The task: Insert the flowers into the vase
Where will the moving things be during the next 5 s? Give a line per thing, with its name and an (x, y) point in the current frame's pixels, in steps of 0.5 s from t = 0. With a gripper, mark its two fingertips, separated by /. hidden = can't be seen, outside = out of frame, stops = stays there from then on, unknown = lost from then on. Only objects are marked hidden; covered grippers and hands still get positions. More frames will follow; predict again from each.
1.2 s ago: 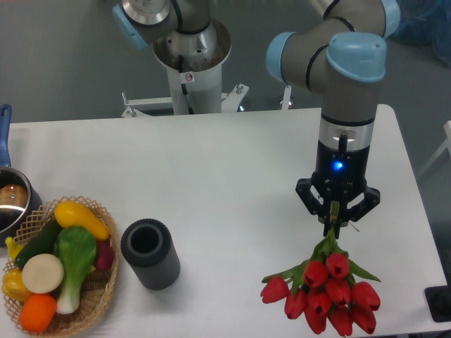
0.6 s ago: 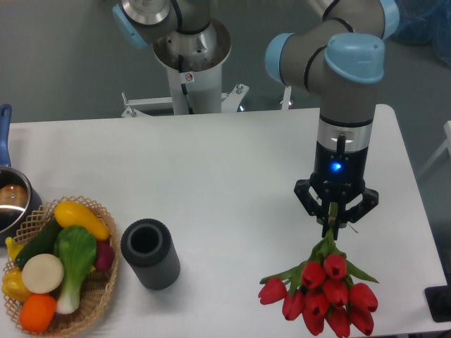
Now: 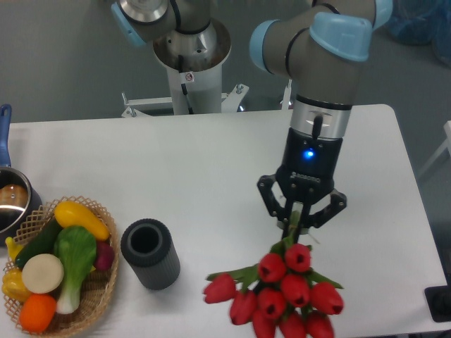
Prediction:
red tulip bouquet: (280, 288) (200, 282) (164, 245) (128, 207) (110, 186) (114, 185) (116, 190) (117, 198) (119, 206) (122, 213) (124, 221)
gripper: (293, 244)/(291, 243) (238, 254)/(237, 253) (182, 242)/(180, 241) (135, 212)/(134, 211) (130, 211)/(130, 211) (129, 210)/(129, 210) (132, 217)/(132, 217) (133, 220)/(133, 220) (132, 227)/(132, 227) (134, 230)/(134, 230) (138, 237)/(138, 237)

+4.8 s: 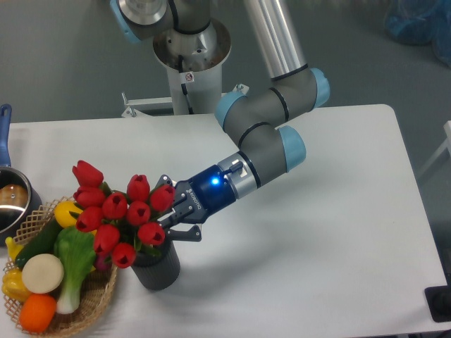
red tulip bouquet: (124, 217) (125, 225) (122, 226) (121, 226) (120, 226) (117, 230) (115, 232) (127, 230) (124, 230) stops
gripper: (136, 234)/(136, 234) (140, 242)/(140, 242) (136, 242)/(135, 241) (135, 241)/(134, 238) (137, 244)/(133, 236) (140, 249)/(131, 231) (145, 251)/(132, 227) (155, 255)/(134, 215) (164, 252)/(141, 212) (187, 237)/(160, 201) (234, 233)/(203, 204)

